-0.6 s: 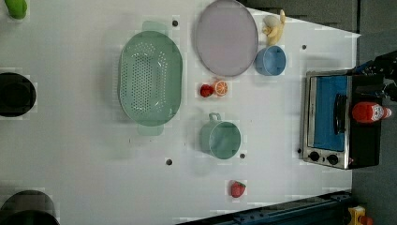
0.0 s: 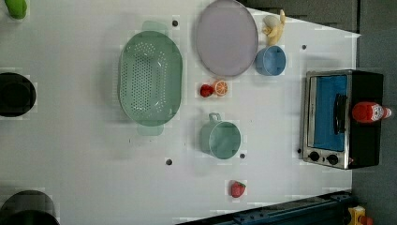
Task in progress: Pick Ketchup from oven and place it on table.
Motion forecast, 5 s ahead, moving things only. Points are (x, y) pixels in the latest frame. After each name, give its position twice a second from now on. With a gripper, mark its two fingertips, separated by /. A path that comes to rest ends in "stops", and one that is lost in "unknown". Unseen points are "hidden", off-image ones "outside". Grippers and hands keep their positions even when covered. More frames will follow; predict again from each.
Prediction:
red ketchup bottle: (370, 112) (370, 112) (370, 112) (370, 112) (371, 112) (371, 112) (380, 110) (389, 108) hidden (369, 87) (333, 100)
black robot gripper: outside outside outside outside outside (377, 100)/(377, 124) outside outside outside (357, 78)/(386, 101) (322, 90)/(347, 111)

